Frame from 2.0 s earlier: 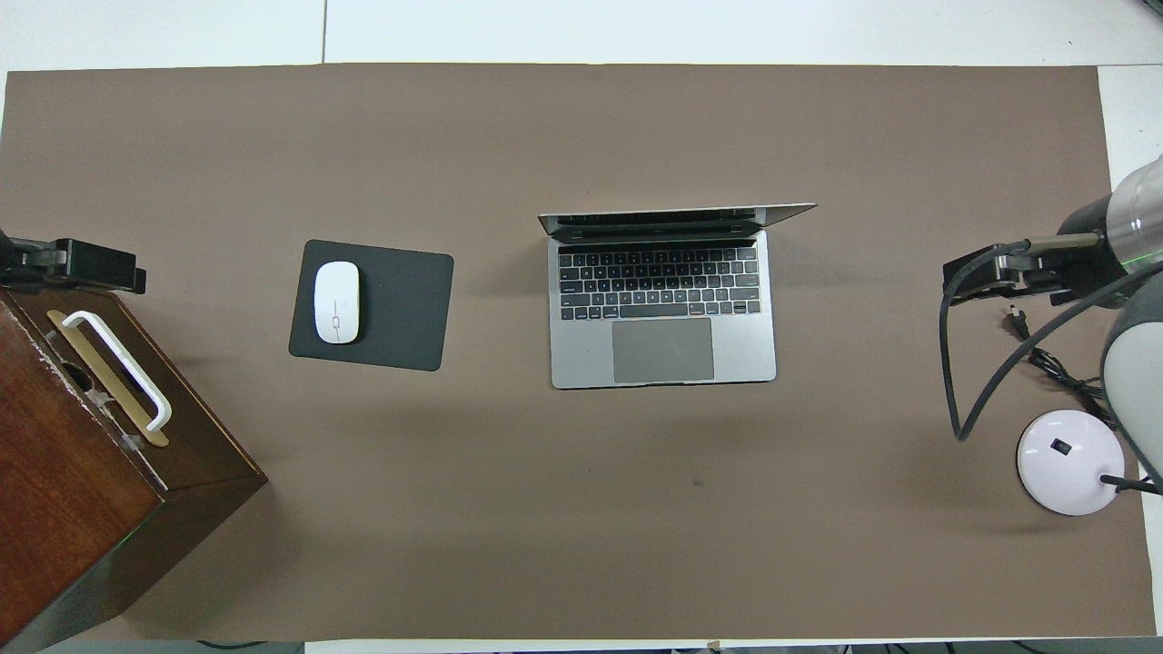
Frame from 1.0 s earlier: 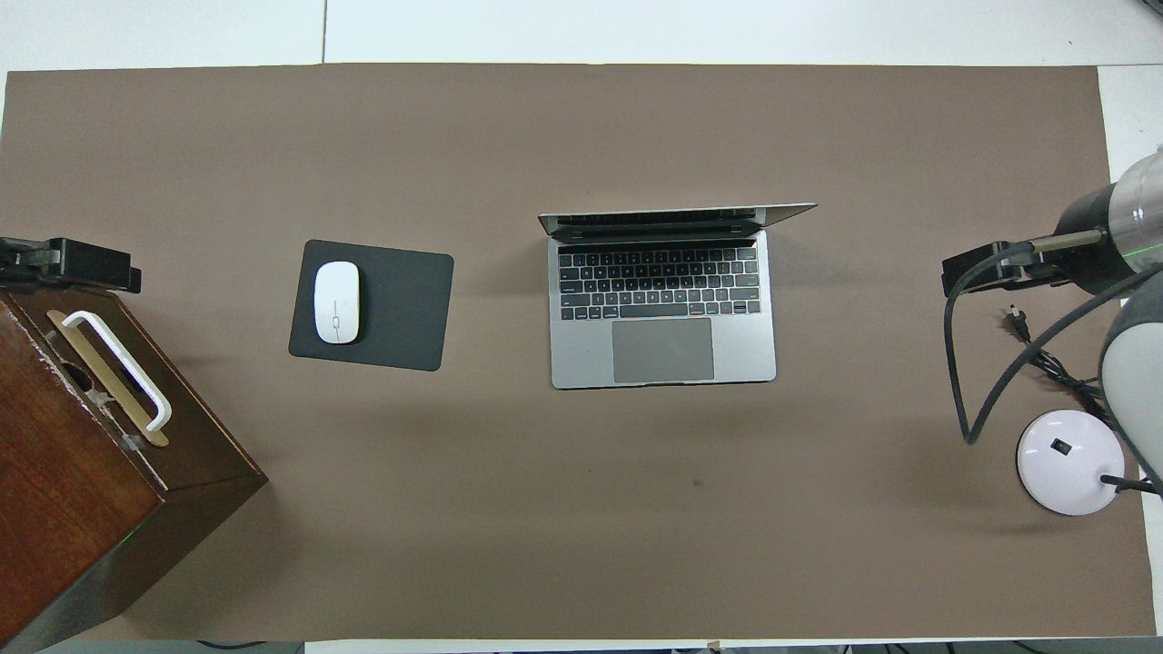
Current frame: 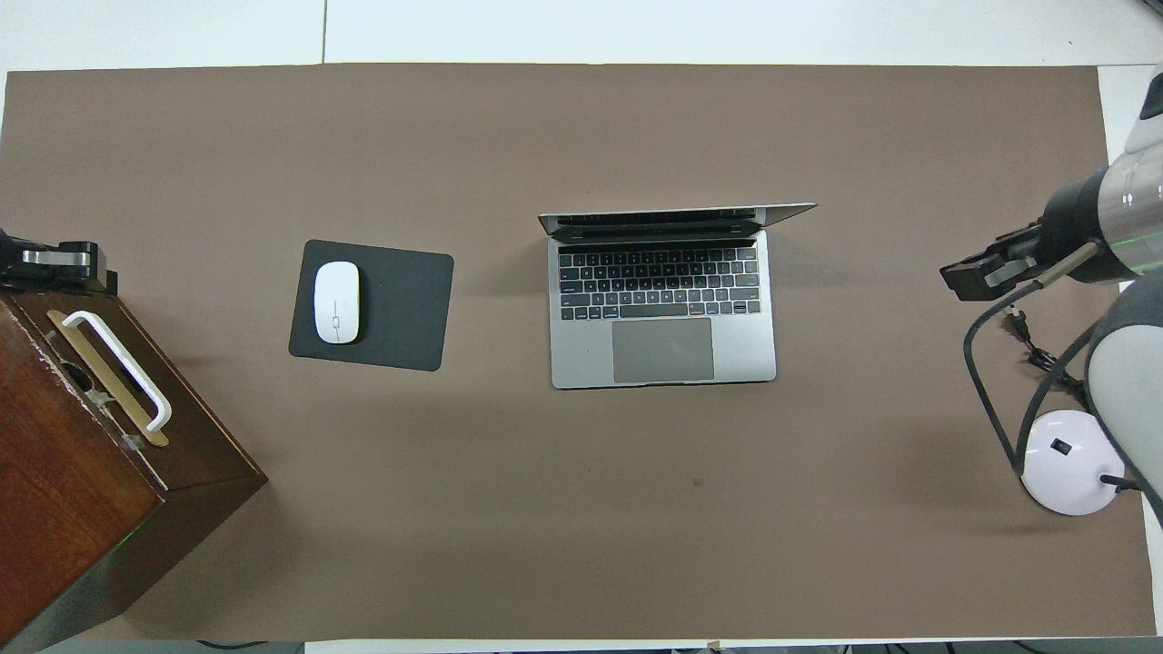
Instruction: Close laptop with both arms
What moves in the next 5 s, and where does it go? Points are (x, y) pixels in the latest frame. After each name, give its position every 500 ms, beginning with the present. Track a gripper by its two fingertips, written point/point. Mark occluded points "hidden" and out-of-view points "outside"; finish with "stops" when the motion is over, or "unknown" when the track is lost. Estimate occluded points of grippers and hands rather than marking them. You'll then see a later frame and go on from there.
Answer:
robot's left gripper: (106, 282)/(85, 284) (108, 270)/(107, 270) (112, 239)/(111, 240) (156, 230)/(155, 230) (264, 268)/(263, 268) (361, 324)/(360, 324) (453, 372)/(453, 372) (503, 389)/(502, 389) (543, 382)/(542, 382) (560, 376)/(559, 376) (567, 367)/(567, 367)
robot's right gripper: (1001, 244)/(949, 275) (984, 213)/(944, 258) (921, 190)/(895, 223) (885, 187)/(884, 187) (846, 155)/(845, 155) (777, 136)/(776, 136) (742, 135)/(742, 136) (728, 144)/(728, 144) (714, 155)/(713, 156) stops

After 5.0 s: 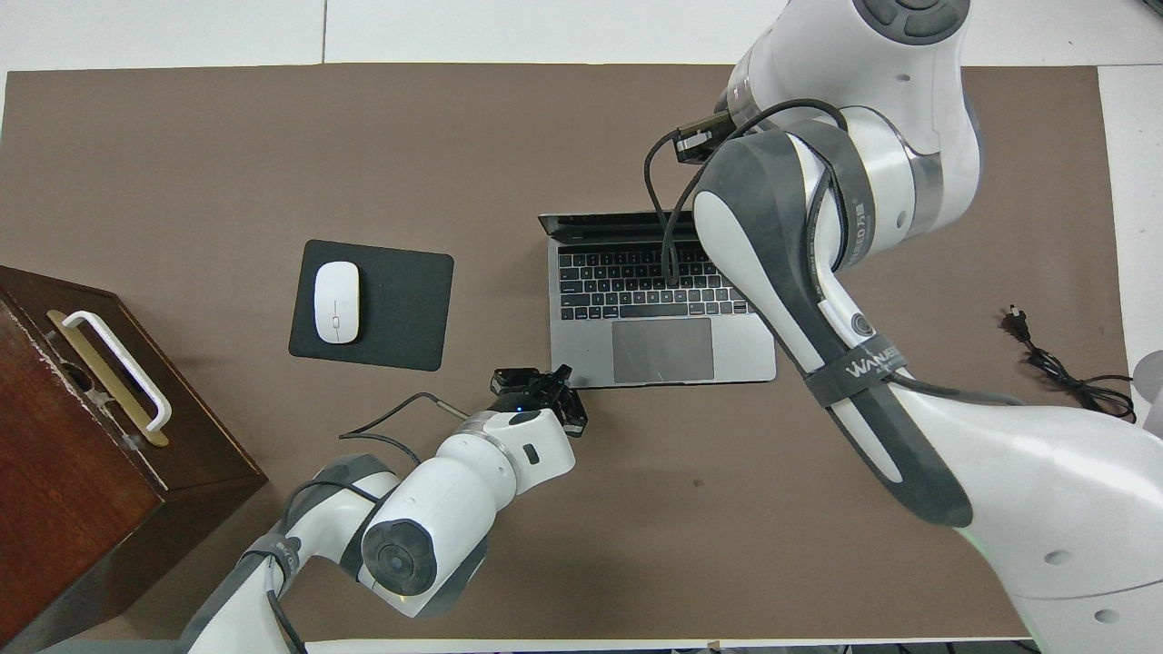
robot's right gripper: (710, 156)/(709, 156) (708, 159)/(707, 159) (705, 160)/(705, 160) (696, 176)/(695, 176) (696, 188)/(695, 188) (693, 218)/(692, 218) (696, 246)/(696, 247) (699, 268)/(698, 269) (698, 275)/(698, 275) stops

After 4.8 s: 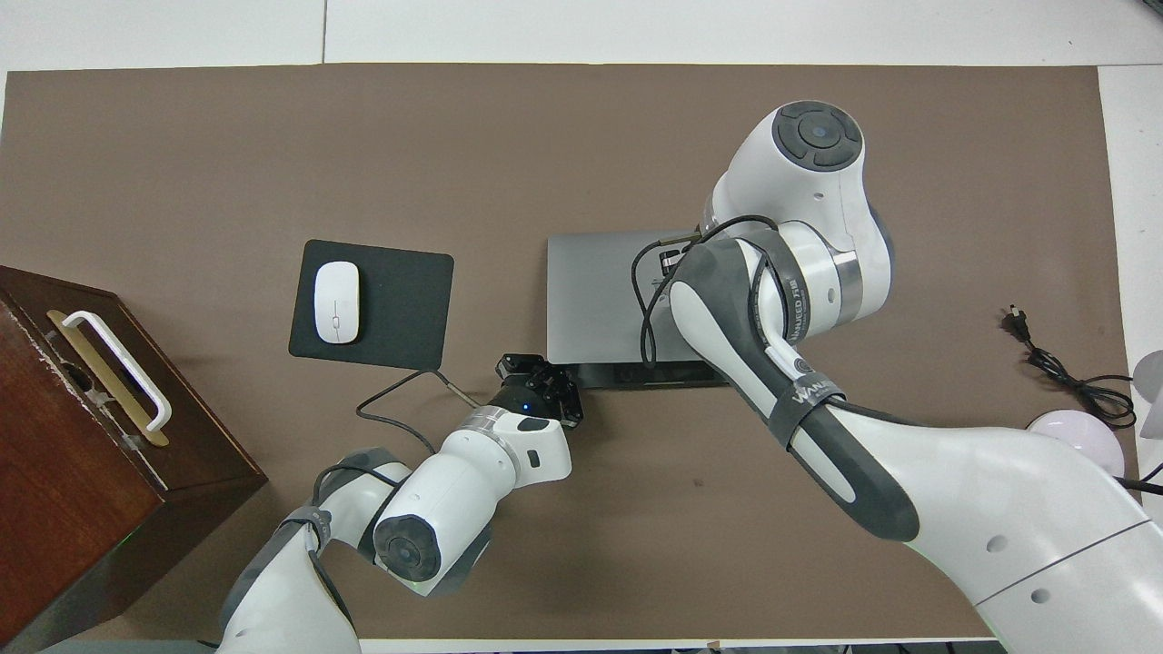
robot's left gripper: (568, 354)/(568, 354) (569, 354)/(568, 354) (569, 354)/(568, 354) (569, 354)/(568, 354) (569, 354)/(568, 354) (568, 354)/(568, 354) (568, 354)/(568, 354) (566, 357)/(566, 357) (557, 370)/(557, 369) (546, 381)/(545, 381) (505, 374)/(504, 374)
robot's right gripper: (694, 280)/(693, 280) (692, 284)/(691, 284) (690, 286)/(689, 286) (689, 285)/(688, 285) (693, 286)/(693, 286) (702, 283)/(701, 283) (732, 281)/(731, 282) (775, 281)/(739, 286) (834, 281)/(746, 294) (869, 284)/(777, 294) (912, 302)/(815, 313)

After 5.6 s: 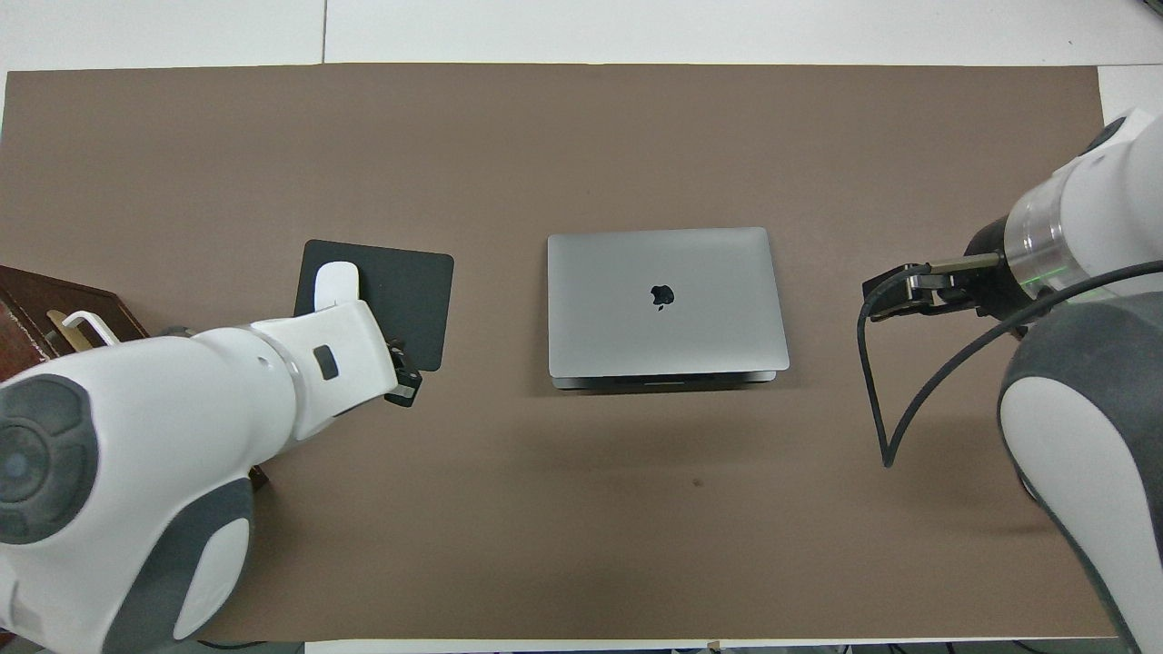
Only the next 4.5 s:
robot's left gripper: (400, 344)/(399, 344) (271, 318)/(270, 317) (144, 309)/(143, 309) (120, 317)/(50, 303) (94, 322)/outside (82, 303)/outside (122, 277)/(27, 272) (108, 263)/(7, 264) (109, 281)/(8, 286) (108, 281)/(7, 287)
robot's right gripper: (974, 305)/(876, 310) (991, 292)/(894, 294) (1017, 280)/(920, 287) (1037, 278)/(939, 282) (1071, 274)/(969, 274) (1063, 273)/(962, 274) (1044, 274)/(946, 274) stops

